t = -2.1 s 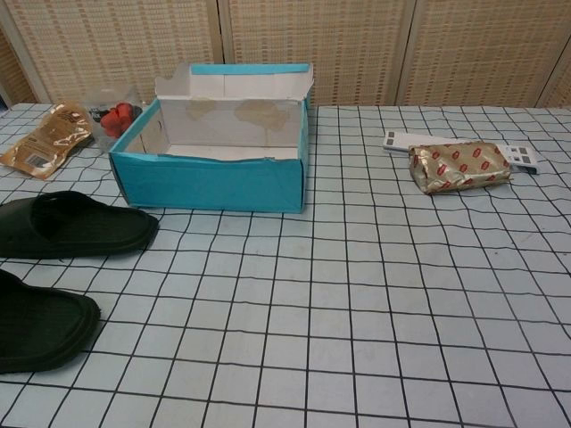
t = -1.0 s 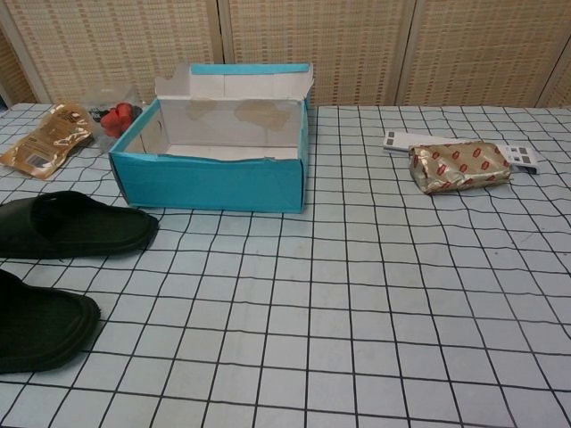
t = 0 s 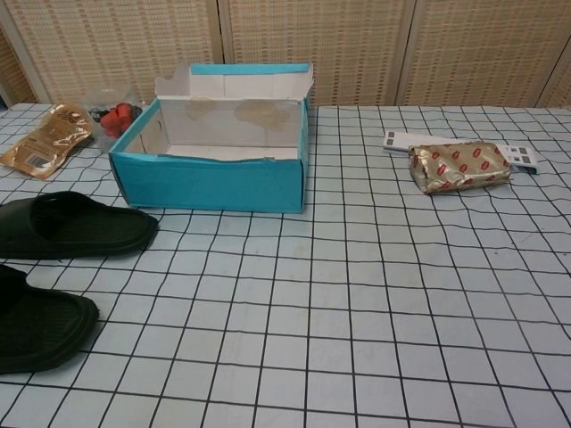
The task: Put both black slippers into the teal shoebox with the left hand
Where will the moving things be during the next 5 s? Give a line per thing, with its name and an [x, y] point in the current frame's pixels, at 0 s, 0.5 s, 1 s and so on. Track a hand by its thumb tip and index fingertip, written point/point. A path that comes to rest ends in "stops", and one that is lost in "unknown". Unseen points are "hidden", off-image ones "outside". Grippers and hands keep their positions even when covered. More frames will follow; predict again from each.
black slipper: [36, 324] [38, 314] [38, 269] [41, 161] [117, 67] [217, 52] [259, 90] [234, 121] [214, 148] [212, 158] [225, 165]
teal shoebox: [215, 144] [215, 144] [215, 144] [215, 144] [215, 144] [215, 144] [215, 144] [215, 144] [206, 146] [205, 149] [215, 158]
left robot hand: [0, 312]/[25, 276] [0, 304]/[23, 273] [0, 290]/[9, 266] outside [75, 66]/[105, 44] [186, 57]/[215, 34] [236, 96]/[259, 71] [214, 127]/[237, 102] [201, 159]/[223, 139] [201, 168]/[225, 151] [214, 176]/[243, 150]

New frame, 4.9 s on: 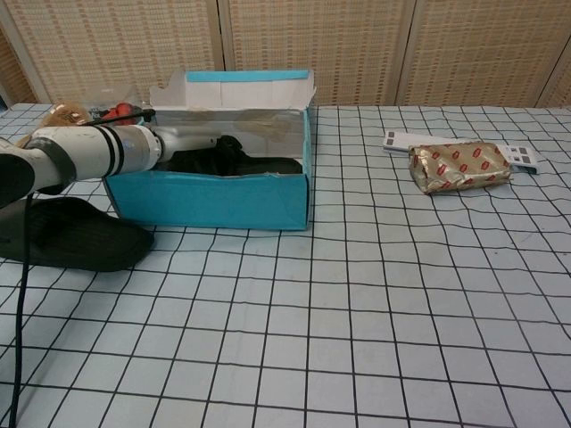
black slipper: [223, 164] [231, 167] [234, 171] [234, 172] [234, 172] [234, 172] [234, 171] [234, 170] stops
black slipper: [66, 235] [63, 241] [61, 244] [60, 245] [60, 245] [60, 245] [61, 244] [58, 241] [43, 212] [19, 143] [18, 82]
teal shoebox: [213, 157] [221, 163] stops
left robot hand: [214, 175]/[241, 153] [213, 179]/[250, 135] [208, 159]/[245, 101] [127, 172]/[176, 99] [31, 229]/[86, 157] [13, 266]/[70, 201] [40, 272]/[97, 205] [45, 268]/[91, 213] [36, 260]/[71, 223] outside outside

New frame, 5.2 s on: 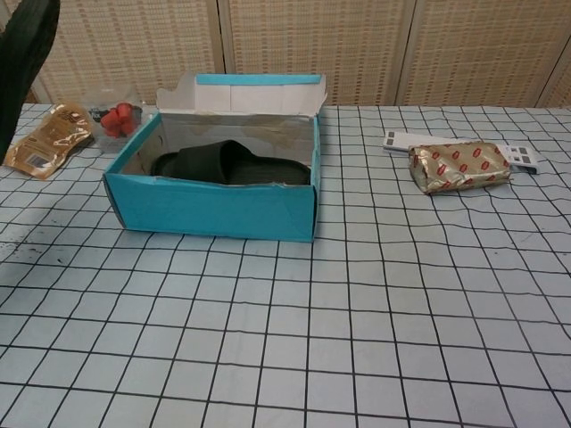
black slipper: [20, 62] [123, 58] [203, 94] [222, 131] [224, 157] [227, 167] [228, 167] [228, 167] [228, 169] [226, 175] [225, 177]
left robot hand: outside [105, 83]/[120, 55] [180, 105]/[195, 81] [203, 134]/[221, 111] [209, 169]/[232, 146] [219, 184]/[255, 154] [230, 165]/[281, 128] [224, 163]/[281, 134] [215, 187]/[267, 164] [222, 215]/[261, 184] [225, 220]/[266, 190]

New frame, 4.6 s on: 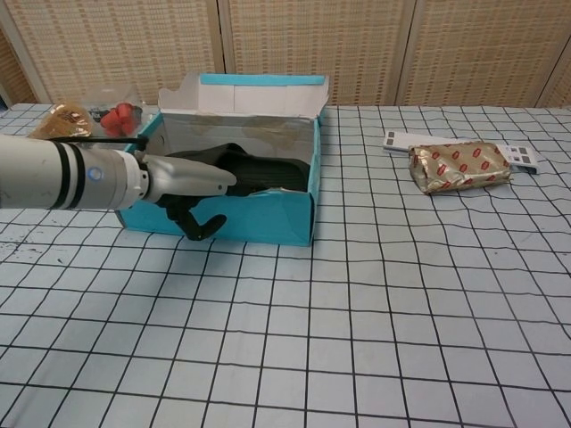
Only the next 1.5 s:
left robot hand: [225, 218]/[264, 187] [226, 220]/[267, 191] [225, 160]/[281, 129] [66, 176]/[120, 107]

